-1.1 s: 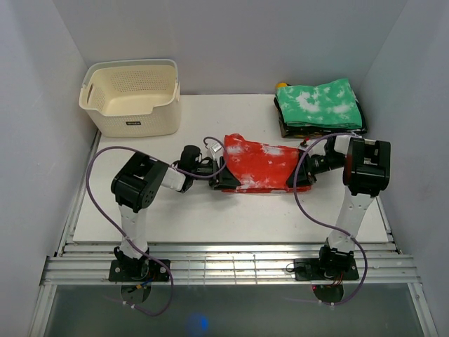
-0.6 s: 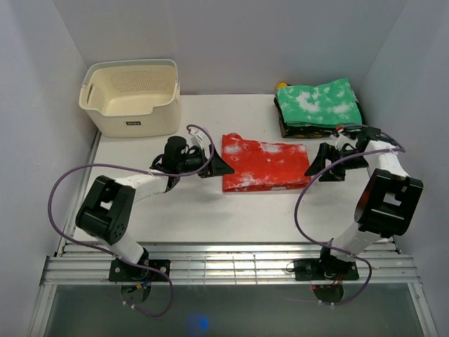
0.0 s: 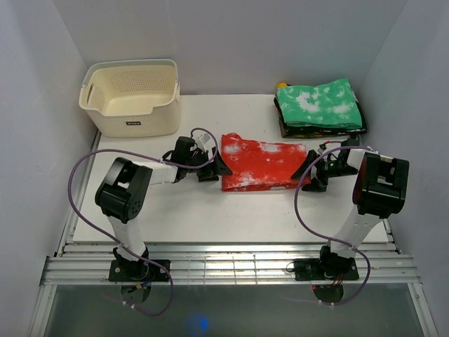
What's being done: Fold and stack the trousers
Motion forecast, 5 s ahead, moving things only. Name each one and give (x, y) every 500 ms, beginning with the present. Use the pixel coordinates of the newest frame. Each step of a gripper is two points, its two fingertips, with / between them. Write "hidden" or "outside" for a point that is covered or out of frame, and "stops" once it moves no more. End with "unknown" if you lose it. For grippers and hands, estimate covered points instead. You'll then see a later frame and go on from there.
red tie-dye trousers: (264, 165) (262, 164) (262, 164) (260, 163) (261, 164) (271, 153) (306, 105) (323, 88) (324, 91) (324, 97) (326, 103)
robot's left gripper: (218, 178)/(231, 173) (222, 176)/(233, 170) (221, 176)/(233, 169) (221, 178)/(232, 171) (228, 183)/(230, 182) (238, 173)/(239, 172) (279, 112)/(280, 113) (292, 114)/(293, 115) (292, 108)/(293, 109) (281, 102)/(293, 114) (245, 108)/(260, 119)
robot's right gripper: (291, 178)/(302, 189) (293, 176)/(306, 186) (290, 166)/(305, 173) (291, 169)/(291, 169) (289, 170)/(291, 170) (299, 152)/(301, 152) (347, 94)/(350, 94) (359, 95)/(362, 95) (360, 93)/(363, 94) (357, 104)/(361, 105) (360, 94)/(381, 96)

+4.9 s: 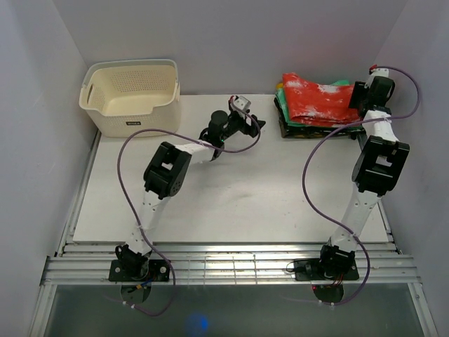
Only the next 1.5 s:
robot's left gripper: (251, 111)/(266, 122) (222, 103)/(238, 110) (174, 142)/(191, 141) (153, 169)/(173, 173)
robot's right gripper: (356, 101)/(372, 103) (354, 94)/(376, 95) (333, 116)/(356, 108) (299, 189)/(314, 179)

